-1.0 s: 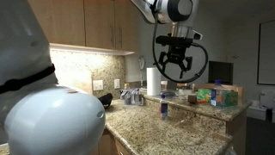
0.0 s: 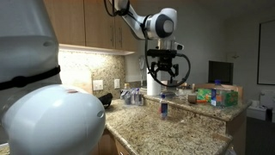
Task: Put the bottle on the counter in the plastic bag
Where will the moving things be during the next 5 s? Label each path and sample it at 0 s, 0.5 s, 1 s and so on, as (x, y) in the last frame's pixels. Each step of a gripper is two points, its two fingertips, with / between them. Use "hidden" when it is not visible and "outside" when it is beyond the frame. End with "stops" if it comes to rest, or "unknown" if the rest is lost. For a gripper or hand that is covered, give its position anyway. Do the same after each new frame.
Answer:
small clear water bottle with blue cap: (163, 107) (163, 107) (163, 107) (163, 107) (163, 107) (163, 107) (163, 107) (164, 107) (165, 107) (169, 108) (191, 120)
gripper: (171, 83)/(156, 80) (171, 92)/(159, 92) (165, 95)/(153, 94) (162, 91)/(151, 90) (165, 88)/(154, 88) (167, 94)/(156, 94) (167, 97)/(158, 96) (165, 97)/(161, 97) (166, 97)/(162, 97) (171, 96)/(167, 95) (200, 106)/(195, 104)

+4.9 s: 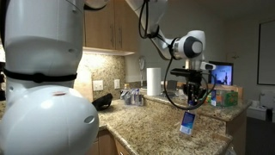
small clear water bottle with blue cap: (188, 120) (211, 118) (231, 125) (249, 142) (250, 153) (238, 153) (240, 153) (246, 153) hidden hidden hidden
gripper: (194, 105)/(190, 103) (221, 101)/(216, 98) (229, 102)/(223, 99) (269, 127)/(263, 123) (260, 146)/(256, 142) (243, 153)/(239, 149) outside outside (247, 153)/(244, 151) (246, 153)/(240, 145) (248, 143)/(239, 133)

